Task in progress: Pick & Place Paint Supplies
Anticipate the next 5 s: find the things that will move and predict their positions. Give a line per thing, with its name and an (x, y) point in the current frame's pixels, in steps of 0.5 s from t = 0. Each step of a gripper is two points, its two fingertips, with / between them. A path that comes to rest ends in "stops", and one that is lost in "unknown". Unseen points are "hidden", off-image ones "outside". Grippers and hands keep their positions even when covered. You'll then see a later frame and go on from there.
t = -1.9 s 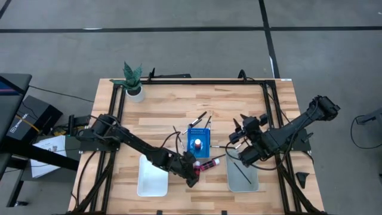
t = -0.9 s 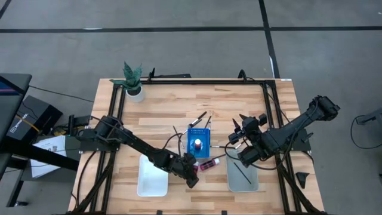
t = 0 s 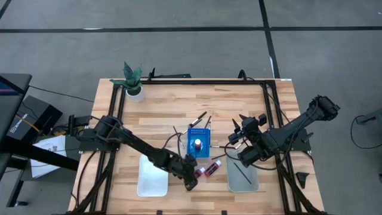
dark red paint bottle with white cap: (197, 174) (201, 176) (203, 173) (204, 172) (204, 174) (204, 175) (204, 175) (205, 174) (205, 173) (206, 165) (216, 149)
robot's left gripper: (192, 177)/(195, 181) (199, 176)/(200, 181) (202, 169)/(202, 176) (202, 169)/(202, 176) (202, 172)/(202, 179) (202, 173)/(202, 180) (203, 173)/(203, 180) (204, 173)/(203, 180) (203, 171)/(202, 179) (197, 163)/(197, 173) (191, 156)/(191, 164)
robot's right gripper: (233, 119)/(239, 115) (232, 125)/(237, 120) (226, 148)/(229, 142) (216, 171)/(216, 165) (214, 178)/(213, 163) (211, 178)/(209, 163) (211, 180)/(209, 164) (210, 176)/(209, 167) (210, 174)/(209, 168) (211, 167)/(211, 161) (222, 152)/(223, 147)

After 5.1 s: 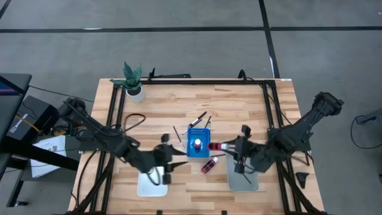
dark red paint bottle with white cap: (218, 146) (214, 125) (209, 116) (206, 121) (202, 124) (202, 125) (203, 124) (206, 112) (209, 117) (208, 124) (206, 129)
robot's left gripper: (187, 155)/(187, 162) (172, 144)/(172, 148) (170, 144)/(170, 148) stops
robot's right gripper: (223, 149)/(224, 144) (218, 125)/(219, 121) (211, 115)/(212, 111) (207, 122)/(208, 117) (205, 126)/(206, 121) (204, 129)/(204, 125) (204, 131)/(204, 126) (210, 117)/(211, 112) (211, 117)/(211, 113) (209, 124)/(210, 120) (208, 130)/(208, 126)

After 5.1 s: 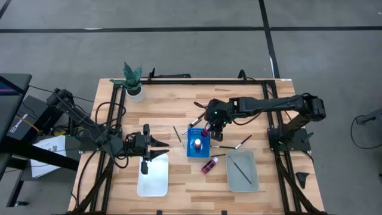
dark red paint bottle with white cap: (206, 130) (205, 133) (204, 135) (203, 136) (202, 136) stops
robot's right gripper: (208, 131)/(208, 127) (207, 133)/(207, 129) (204, 135)/(204, 131) (204, 136)/(204, 131) (203, 137)/(203, 130) (203, 136)/(204, 128) (213, 133)/(213, 131) (215, 131)/(215, 131) (211, 131)/(211, 131) (212, 130)/(212, 130) (219, 128)/(219, 128)

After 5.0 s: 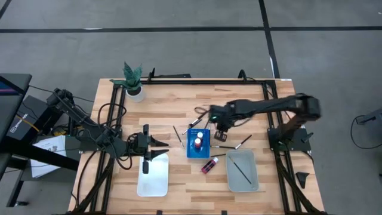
robot's right gripper: (219, 128)/(219, 128) (226, 125)/(226, 125) (225, 143)/(225, 143) (220, 178)/(219, 171) (216, 177)/(214, 167) (216, 167)/(215, 158) (215, 169)/(213, 160) (215, 167)/(214, 158) (215, 177)/(213, 167) (212, 179)/(210, 169) (211, 180)/(210, 171)

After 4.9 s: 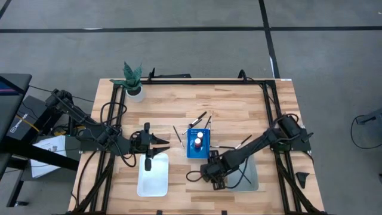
pink paint bottle with white cap: (209, 171) hidden hidden hidden hidden hidden (203, 180) (200, 183) (195, 180) (190, 175) (191, 174)
robot's left gripper: (170, 143)/(170, 147) (170, 143)/(170, 147) (170, 143)/(170, 147) (170, 143)/(170, 147) (170, 143)/(170, 147) (170, 145)/(170, 149) (176, 159)/(175, 164) (181, 170)/(177, 181) (185, 168)/(181, 181) (185, 169)/(183, 182) (186, 168)/(184, 178)
robot's right gripper: (212, 179)/(210, 170) (204, 187)/(202, 178) (208, 183)/(207, 174) (214, 185)/(213, 177) (212, 183)/(211, 177) (210, 184)/(209, 179) (201, 185)/(200, 179) (198, 185)/(197, 179) (193, 182)/(191, 176) (188, 177)/(187, 171) (188, 177)/(187, 171)

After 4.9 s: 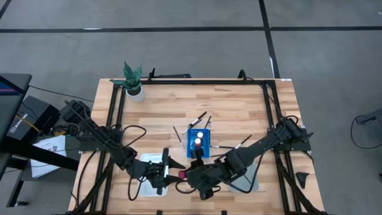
pink paint bottle with white cap: (190, 175) (191, 172) (189, 164) (187, 163) (187, 167) (186, 168) (186, 168) (187, 164) (184, 140) (178, 102) (177, 94)
robot's left gripper: (186, 168)/(184, 178) (186, 169)/(185, 174) (184, 160)/(184, 167) (181, 160)/(180, 167) (180, 162)/(179, 169) (180, 164)/(178, 171) (180, 163)/(178, 170) (182, 154)/(181, 165) (176, 140)/(180, 154) (155, 127)/(162, 138) (148, 124)/(155, 133)
robot's right gripper: (188, 177)/(187, 171) (188, 175)/(186, 168) (191, 176)/(191, 164) (199, 182)/(201, 173) (195, 180)/(198, 171) (192, 173)/(194, 164) (194, 169)/(195, 166) (194, 168)/(196, 164) (199, 149)/(201, 145) (186, 108)/(189, 102) (184, 101)/(186, 95)

